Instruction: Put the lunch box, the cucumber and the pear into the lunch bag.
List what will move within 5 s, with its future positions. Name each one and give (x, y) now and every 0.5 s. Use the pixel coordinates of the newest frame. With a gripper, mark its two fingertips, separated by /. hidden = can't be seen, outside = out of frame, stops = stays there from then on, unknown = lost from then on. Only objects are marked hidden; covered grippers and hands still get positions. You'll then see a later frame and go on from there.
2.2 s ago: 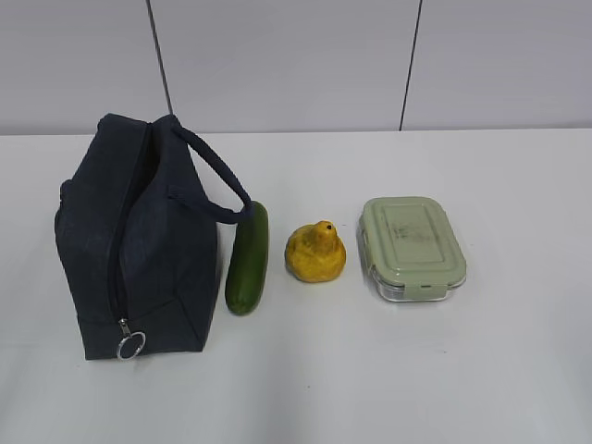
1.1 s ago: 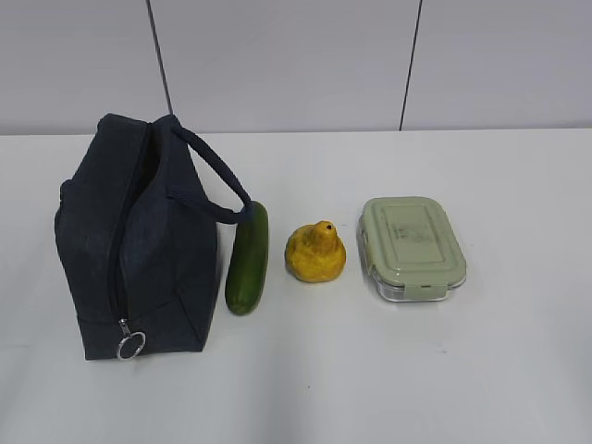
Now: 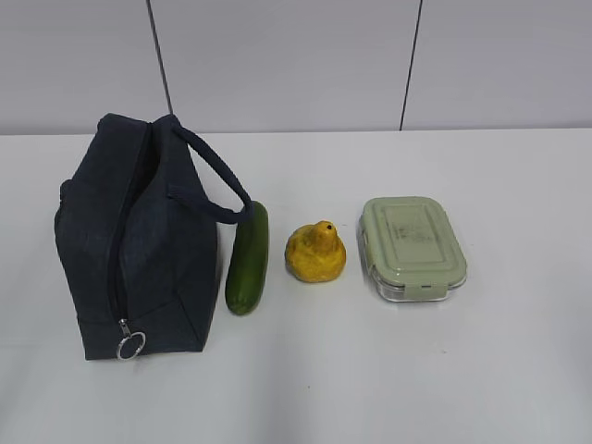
robot's right gripper: outside outside outside (523, 193)/(553, 192) (485, 193)/(518, 198) (464, 224)/(493, 228) (439, 227)/(469, 231) (430, 228)/(459, 235) (429, 243)/(456, 250) (432, 242)/(452, 247) (435, 241)/(448, 244)

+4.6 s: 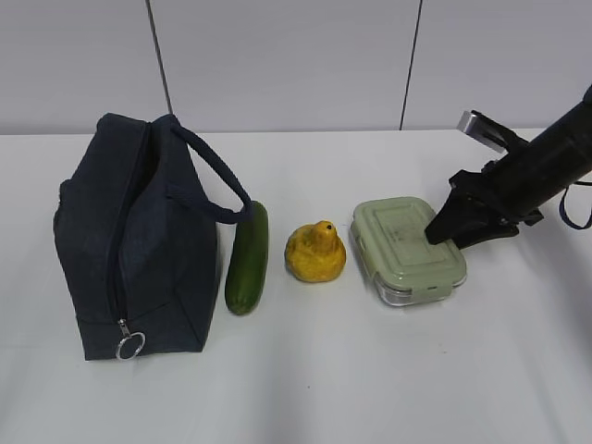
robot's right gripper: (433, 241)/(452, 246) (436, 241)/(448, 244) (436, 241)/(448, 244) (436, 241)/(448, 244) (435, 240)/(448, 244) (434, 240)/(449, 244) (431, 240)/(451, 245) (428, 242)/(449, 248) (428, 246)/(448, 251) (424, 245)/(449, 251) (417, 242)/(439, 250)

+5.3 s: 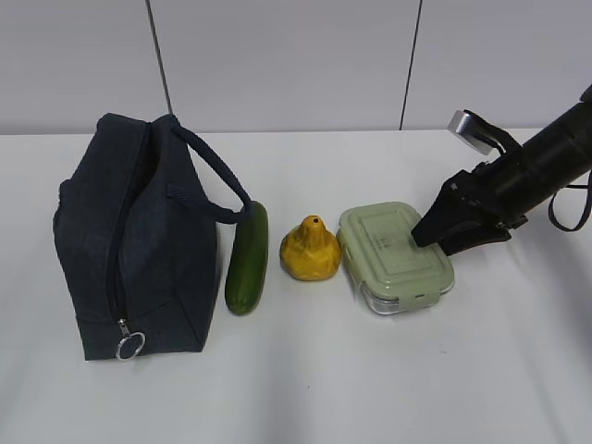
robot's right gripper: (417, 242)/(439, 250) (416, 241)/(438, 249) (415, 229)/(437, 236) (424, 240)/(446, 245) (414, 249)/(432, 257) (419, 245)/(437, 255) (412, 245)/(427, 256) (413, 245)/(424, 255) (413, 245)/(424, 254) (410, 238)/(421, 248) (410, 237)/(421, 248)

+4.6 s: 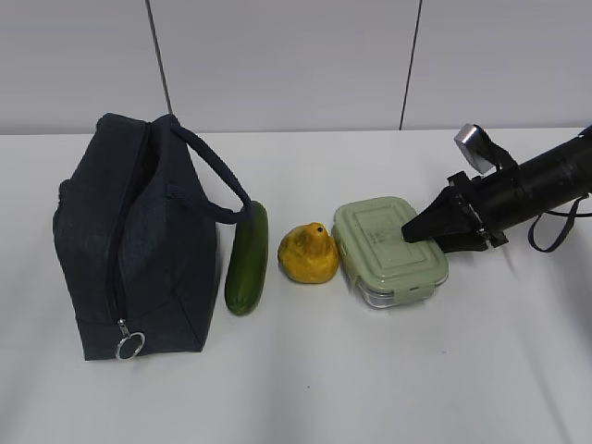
green-lidded lunch box: (390, 251) (390, 251) (390, 251) (390, 251) (391, 250) (393, 246) (397, 236) (400, 218) (402, 202) (402, 201) (397, 197)
navy lunch bag: (139, 241) (139, 241) (139, 241) (138, 241) (142, 216) (155, 206) (164, 227) (164, 226) (153, 222) (135, 206) (138, 195)
robot's left gripper: outside outside (33, 159)/(65, 147) (84, 184)/(105, 176) (105, 152)/(105, 151) (148, 154)/(148, 154) (154, 162)/(154, 162) (154, 161)/(154, 161) (142, 156)/(142, 156) (118, 131)/(118, 131) (161, 145)/(161, 145)
robot's right gripper: (410, 238)/(421, 248) (410, 237)/(421, 248) (410, 237)/(421, 247) (410, 237)/(421, 248) (410, 237)/(421, 247) (413, 231)/(425, 241) (417, 220)/(430, 229) (419, 205)/(432, 213) (421, 189)/(434, 198) stops

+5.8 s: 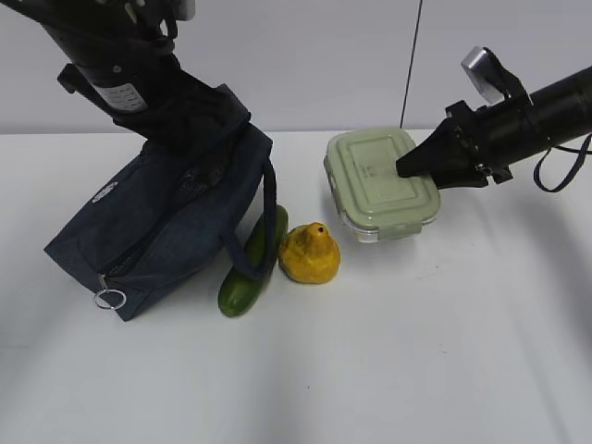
green-lidded lunch box: (382, 184) (366, 146) (320, 142) (310, 142) (313, 151) (319, 163) (308, 168) (288, 159) (257, 164) (242, 174) (242, 184)
navy lunch bag: (166, 208) (175, 206) (183, 206) (192, 206) (201, 199) (209, 191) (212, 188) (222, 183) (222, 178) (224, 178) (222, 184)
robot's left gripper: (186, 146)/(186, 146) (194, 142)/(194, 142) (203, 139)/(203, 139) (215, 136)/(215, 136) (233, 125)/(233, 125) (246, 118)/(246, 118) (253, 113)/(253, 113) (259, 108)/(259, 108) (260, 105)/(260, 105) (260, 106)/(260, 106) (249, 111)/(249, 111)
robot's right gripper: (402, 172)/(414, 182) (385, 132)/(398, 144) (341, 129)/(354, 141) (327, 123)/(340, 136) (332, 135)/(347, 146) (338, 147)/(353, 157) (322, 153)/(339, 163) (303, 145)/(321, 155) (270, 147)/(289, 159) (252, 162)/(271, 173) (253, 166)/(276, 178)

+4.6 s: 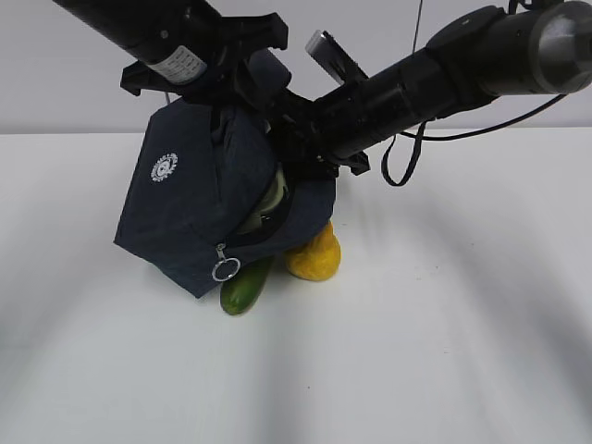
green-lidded lunch box: (240, 176) (241, 186) (211, 211) (218, 217) (222, 220) hidden hidden (202, 220) stops
navy lunch bag: (225, 179) (222, 185) (229, 194) (225, 194) (221, 194) (199, 190) (191, 194) (203, 194) stops
green cucumber: (255, 260) (259, 261) (276, 272) (280, 281) (281, 287) stops
yellow pear: (312, 252) (311, 252) (336, 250) (340, 240) (342, 235) (326, 243) stops
robot's left gripper: (260, 106)/(260, 106) (246, 112)/(246, 112) (243, 115)/(243, 115) (239, 117)/(239, 117) (205, 117)/(205, 117) (165, 123)/(165, 123) (165, 140)/(165, 140) (187, 137)/(187, 137) stops
robot's right gripper: (252, 162)/(271, 173) (253, 167)/(277, 179) (248, 167)/(278, 182) (254, 168)/(285, 180) (292, 178)/(326, 181) (337, 188)/(373, 184) (348, 199)/(383, 195) (337, 213)/(370, 208) (314, 218)/(351, 215) (309, 233)/(347, 228) (311, 230)/(348, 223)

